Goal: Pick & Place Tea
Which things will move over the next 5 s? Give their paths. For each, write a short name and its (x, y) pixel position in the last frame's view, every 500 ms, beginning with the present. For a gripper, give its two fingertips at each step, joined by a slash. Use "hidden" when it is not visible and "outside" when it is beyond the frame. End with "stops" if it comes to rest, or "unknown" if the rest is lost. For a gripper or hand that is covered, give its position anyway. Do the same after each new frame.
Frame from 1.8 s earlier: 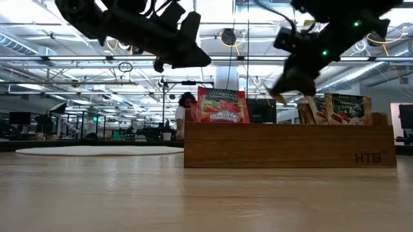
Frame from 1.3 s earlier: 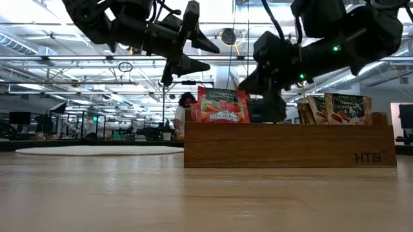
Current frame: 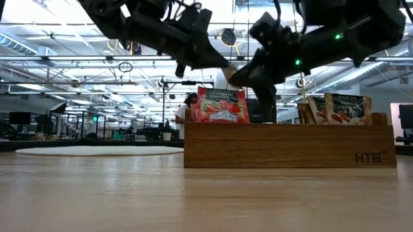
yellow mango tea packet: (232, 76) (242, 41) (273, 74) (273, 108) (271, 122) (269, 134) stops
robot's left gripper: (228, 64)/(229, 64) (231, 19)/(231, 19) (265, 59)/(265, 59) (264, 85)/(264, 85) (260, 93)/(262, 92) (261, 68)/(266, 63) (219, 34)/(223, 25) (211, 54)/(214, 48) (203, 70)/(205, 66) (203, 70)/(206, 66) (206, 65)/(210, 59)
robot's right gripper: (230, 83)/(230, 82) (267, 51)/(269, 50) (281, 51)/(282, 50) (281, 51)/(282, 51) (281, 51)/(282, 50) (284, 56)/(286, 55) (299, 124)/(302, 123) (315, 150)/(322, 152) (308, 146)/(317, 156) (302, 158)/(306, 162) (268, 108)/(268, 108)

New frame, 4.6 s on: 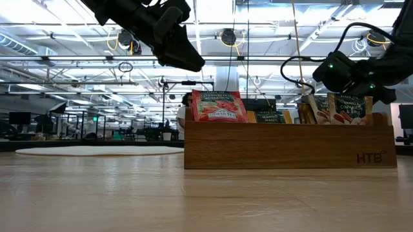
yellow mango tea packet: hidden (261, 86) (257, 60) (256, 51) (255, 52) (248, 49) (241, 46) (243, 44) (272, 56) (271, 93) (268, 112)
robot's left gripper: (203, 70)/(206, 65) (209, 60)/(213, 54) (235, 42)/(242, 30) (255, 57)/(264, 44) (256, 53)/(266, 43) (254, 53)/(261, 46) (240, 53)/(240, 53) (231, 39)/(231, 38) (252, 47)/(252, 47) (252, 79)/(252, 79) (250, 98)/(250, 98)
robot's right gripper: (300, 158)/(301, 159) (266, 90)/(266, 90) (264, 58)/(264, 58) (264, 51)/(264, 51) (263, 57)/(263, 57) (263, 57)/(263, 57) (262, 65)/(263, 66) (268, 70)/(270, 70) (284, 59)/(285, 59) stops

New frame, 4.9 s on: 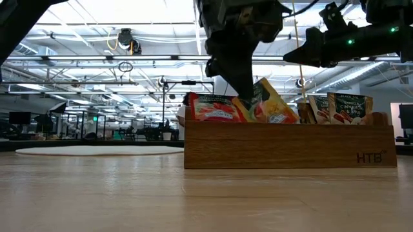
yellow mango tea packet: (267, 111) (270, 118) (273, 123) (273, 122) (272, 120) (270, 113) (267, 106) (268, 103) (274, 108) (275, 119) (275, 124)
robot's left gripper: (250, 95)/(250, 95) (250, 102)/(250, 102) (257, 101)/(262, 95) (243, 18)/(248, 11) (212, 26)/(217, 19) (205, 44)/(210, 38) (205, 46)/(210, 40) stops
robot's right gripper: (282, 58)/(284, 58) (282, 58)/(284, 58) (282, 58)/(284, 59) (277, 53)/(278, 55) (278, 93)/(271, 97) (270, 98)/(259, 105) (255, 86)/(255, 86) (249, 63)/(249, 63) (264, 78)/(264, 78) (260, 91)/(260, 91) (258, 69)/(259, 67)

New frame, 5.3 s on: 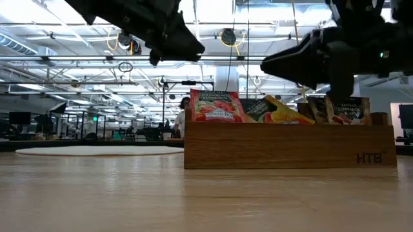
yellow mango tea packet: hidden hidden hidden hidden hidden hidden (269, 138) (269, 137) hidden (258, 138) (258, 138)
yellow mango tea packet: (275, 126) (278, 124) (281, 121) (283, 117) (277, 111) (268, 97) (256, 68) (259, 99) (260, 121) (259, 134) (258, 138)
wooden tea box: (290, 143) (290, 143) (290, 143) (290, 143) (290, 143) (290, 143) (289, 143) (284, 144) (276, 144) (272, 144) (272, 144)
robot's left gripper: (201, 57)/(206, 51) (250, 66)/(255, 56) (262, 97)/(267, 90) (267, 106)/(272, 99) (274, 94)/(274, 94) (256, 79)/(256, 79) (250, 47)/(250, 47) (253, 87)/(253, 87) (258, 109)/(258, 109) (260, 106)/(262, 103) (265, 16)/(265, 11)
robot's right gripper: (259, 68)/(261, 64) (290, 32)/(295, 29) (298, 42)/(301, 39) (298, 42)/(301, 39) (298, 42)/(301, 40) (298, 42)/(301, 40) (299, 43)/(302, 40) (298, 41)/(301, 39) (296, 44)/(300, 41) (296, 44)/(300, 42) (308, 61)/(312, 58)

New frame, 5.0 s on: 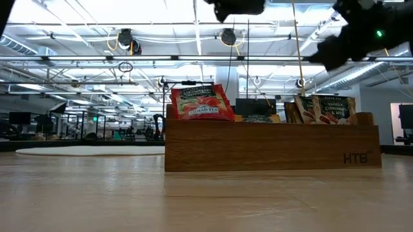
robot's left gripper: (265, 16)/(265, 11) (223, 53)/(224, 49) (221, 32)/(219, 27) (220, 40)/(218, 35) (221, 43)/(219, 38) (222, 46)/(220, 41) (222, 45)/(221, 41) (222, 45)/(221, 40) (222, 48)/(222, 43) (223, 60)/(226, 50) (227, 72)/(234, 58)
robot's right gripper: (308, 61)/(312, 58) (306, 54)/(310, 54) (278, 97)/(278, 97) (322, 127)/(322, 127) (301, 152)/(301, 152) (261, 121)/(261, 121) (284, 141)/(282, 137) (297, 159)/(295, 154) (291, 152)/(291, 152) (243, 91)/(243, 91) (238, 84)/(238, 84)

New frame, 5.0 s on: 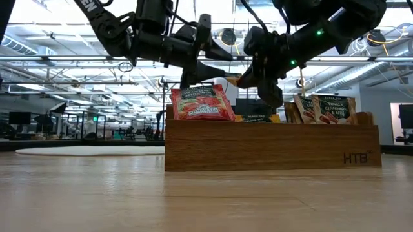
yellow mango tea packet: (234, 80) (232, 81) (232, 79) (233, 77) (231, 64) (253, 60) (264, 72) (263, 93) (263, 114) (263, 118) (263, 118)
robot's left gripper: (227, 72)/(234, 58) (222, 78)/(230, 66) (220, 81)/(228, 69) (227, 72)/(230, 66) (223, 55)/(223, 55) (242, 26)/(242, 26) (258, 72)/(258, 72) (256, 87)/(256, 87) (255, 89)/(258, 86) (245, 40)/(248, 34) (215, 77)/(219, 75)
robot's right gripper: (238, 84)/(238, 84) (240, 82)/(240, 82) (240, 81)/(240, 81) (237, 81)/(237, 81) (243, 97)/(245, 95) (256, 82)/(257, 81) (263, 69)/(265, 68) (264, 69)/(265, 68) (264, 69)/(265, 68) (265, 70)/(266, 69) (267, 118)/(266, 117)

